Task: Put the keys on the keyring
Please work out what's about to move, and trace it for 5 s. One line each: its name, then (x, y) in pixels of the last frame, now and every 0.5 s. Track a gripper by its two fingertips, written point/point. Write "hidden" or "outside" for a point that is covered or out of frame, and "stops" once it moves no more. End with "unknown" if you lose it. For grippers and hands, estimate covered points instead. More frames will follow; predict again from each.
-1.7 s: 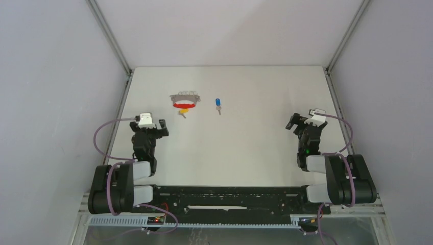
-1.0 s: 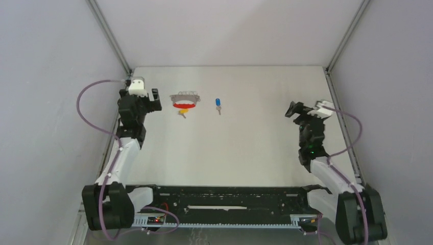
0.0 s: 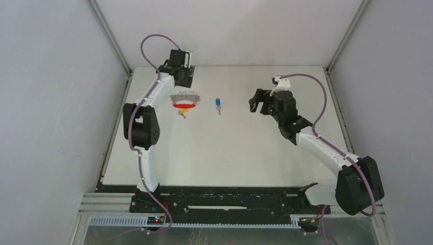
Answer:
metal keyring holder with red handle: (185, 100) (185, 101) (186, 101) (187, 102) (189, 109) (193, 117) (202, 124) (202, 135) stops
key with yellow tag: (183, 112) (183, 113) (183, 113) (183, 114) (184, 120) (184, 127) (185, 133) (185, 140) stops
robot's left gripper: (177, 82)/(188, 84) (177, 91)/(185, 93) (174, 95)/(182, 99) (174, 98)/(181, 104) (178, 105)/(185, 112) (181, 113)/(186, 120) (190, 121)/(195, 127) (201, 136)/(205, 142) (174, 107)/(181, 112) (164, 123)/(170, 127) (172, 129)/(178, 133)
robot's right gripper: (250, 101)/(267, 101) (248, 102)/(265, 102) (240, 95)/(256, 94) (232, 100)/(249, 99) (237, 98)/(253, 98) (244, 100)/(260, 101) (252, 102)/(268, 104) (251, 102)/(267, 104) (220, 111)/(232, 110) (203, 129)/(205, 129) (211, 132)/(212, 132)

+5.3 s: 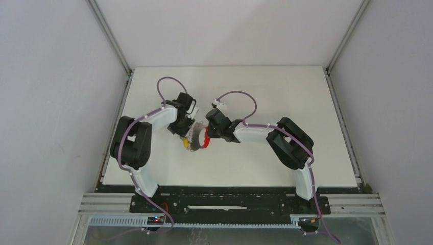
metal keyring holder with red handle: (199, 136) (199, 136) (207, 138) (230, 139) (239, 140) stops
key with yellow tag: (185, 142) (185, 142) (185, 142) (186, 143) (185, 142) (183, 141) (187, 140) hidden (235, 120) (239, 118) (240, 119)
robot's left gripper: (175, 133)/(181, 137) (176, 133)/(183, 136) (176, 133)/(183, 136) (181, 136)/(186, 140) (195, 151)/(197, 152) (157, 102)/(172, 107) (148, 114)/(167, 117) (144, 112)/(164, 116) (143, 112)/(163, 115) (149, 116)/(168, 119) (152, 118)/(171, 123)
robot's right gripper: (208, 133)/(208, 133) (203, 133)/(203, 133) (217, 133)/(217, 133) (248, 139)/(248, 139) (246, 133)/(247, 133) (196, 129)/(206, 127) (177, 143)/(187, 136) (188, 135)/(189, 134) (221, 126)/(221, 126) (243, 114)/(243, 114) (236, 116)/(247, 117)

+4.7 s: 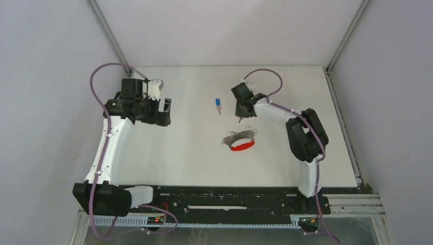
metal keyring holder with red handle: (239, 140) (239, 140) (239, 140) (239, 140) (239, 140) (232, 141) (213, 146) (206, 149) (208, 149) (207, 150) (206, 146)
robot's left gripper: (151, 118)/(169, 122) (153, 118)/(172, 123) (153, 118)/(172, 123) (153, 118)/(172, 123) (152, 118)/(171, 122) (152, 118)/(171, 123) (144, 99)/(165, 107) (187, 131)/(194, 148) (192, 151)/(192, 161) (192, 151)/(192, 158) (195, 150)/(195, 154)
robot's right gripper: (241, 115)/(242, 115) (237, 115)/(250, 117) (254, 130)/(263, 135) (254, 129)/(259, 133) (256, 130)/(257, 131) (249, 126)/(249, 126) (221, 122)/(221, 122) (204, 139)/(204, 139) (202, 147)/(202, 147) (199, 151)/(199, 151) (195, 146)/(195, 146)

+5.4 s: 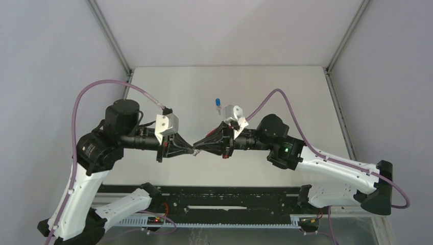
metal keyring holder with red handle: (205, 142) (190, 166) (195, 163) (197, 161) (196, 162) (194, 165) (195, 162) (196, 161) (197, 161) stops
robot's left gripper: (194, 151)/(194, 151) (193, 150)/(193, 158) (191, 157)/(191, 162) (187, 160)/(187, 164) (190, 151)/(190, 155) (190, 155)/(190, 161) (193, 153)/(193, 154) stops
robot's right gripper: (193, 146)/(193, 146) (192, 147)/(192, 147) (193, 147)/(193, 147) (193, 148)/(193, 148) (192, 149)/(192, 149) (191, 148)/(191, 148) (191, 148)/(191, 148) (194, 150)/(194, 147) (200, 142)/(199, 130) (198, 153)/(197, 145) (192, 149)/(191, 144)

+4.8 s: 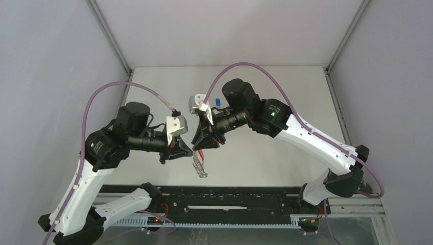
robot's left gripper: (192, 154)/(192, 154) (192, 154)/(192, 154) (191, 153)/(191, 153) (190, 152)/(190, 152) (191, 153)/(191, 160) (195, 149)/(196, 155) (196, 148)/(196, 155) (196, 146)/(196, 151) (194, 144)/(195, 155) (190, 147)/(191, 158) (194, 150)/(194, 151)
robot's right gripper: (193, 149)/(192, 144) (192, 151)/(191, 144) (188, 148)/(187, 147) (188, 145)/(188, 145) (199, 141)/(199, 141) (197, 141)/(197, 141) (195, 144)/(195, 144) (193, 145)/(193, 145) stops

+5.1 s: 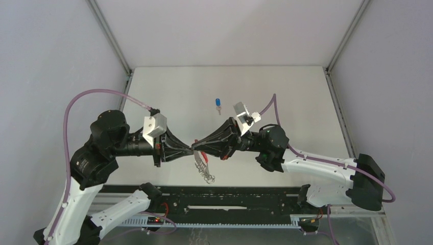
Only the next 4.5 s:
metal keyring holder with red handle: (202, 162) (199, 163) (194, 159) (198, 161) (198, 162) (196, 161) (193, 160) (196, 156) (196, 156) (196, 161)
robot's right gripper: (192, 146)/(192, 146) (197, 153)/(195, 142) (201, 151)/(199, 139) (193, 152)/(192, 143) (190, 152)/(189, 144) (189, 150)/(189, 150) (195, 148)/(195, 148) (193, 145)/(193, 145) (190, 147)/(190, 147) (193, 151)/(193, 151)

